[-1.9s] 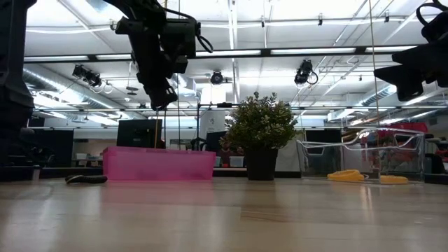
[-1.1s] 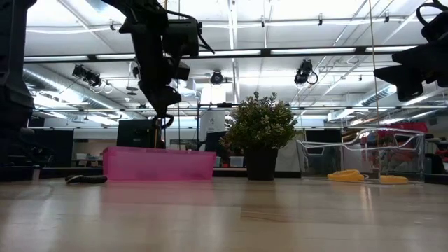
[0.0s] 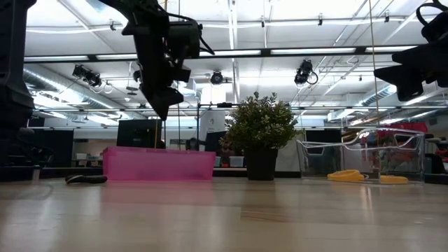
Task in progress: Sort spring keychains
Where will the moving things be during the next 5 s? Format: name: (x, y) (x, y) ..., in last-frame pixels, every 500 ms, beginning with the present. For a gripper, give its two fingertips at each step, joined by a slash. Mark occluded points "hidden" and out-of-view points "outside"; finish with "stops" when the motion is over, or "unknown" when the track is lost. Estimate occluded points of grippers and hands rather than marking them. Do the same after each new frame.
black spring keychain: (86, 179) (86, 179) (86, 179) (86, 179) (86, 179) (86, 179) (101, 174) (135, 148) (173, 98) (172, 82) (170, 86)
left gripper: (164, 121)/(168, 112) (152, 119)/(155, 112) (128, 122)/(131, 116) (84, 130)/(89, 125) (97, 161)/(101, 155) (94, 175)/(98, 171) (104, 174)/(107, 172) (135, 148)/(138, 145) (174, 98)/(176, 95) (171, 84)/(174, 80) (168, 88)/(172, 85)

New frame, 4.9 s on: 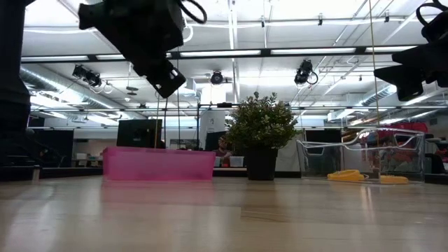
black spring keychain: (170, 84) (169, 96) (169, 99) (169, 100) (171, 98) (173, 100) hidden hidden hidden hidden hidden
left gripper: (168, 86)/(172, 83) (167, 98)/(171, 94) (167, 101)/(171, 98) (167, 103)/(172, 100) (168, 102)/(174, 98) (176, 102)/(182, 98) (203, 92)/(208, 86) (231, 82)/(234, 73) (217, 68)/(223, 64) (176, 52)/(185, 56) (135, 35)/(148, 47)

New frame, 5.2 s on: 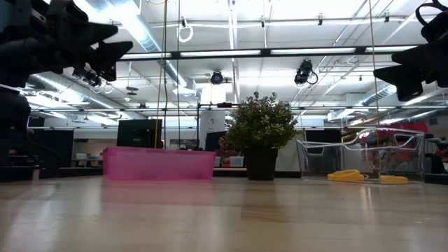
left gripper: (118, 29)/(133, 44) (113, 41)/(129, 55) (107, 53)/(125, 66) stops

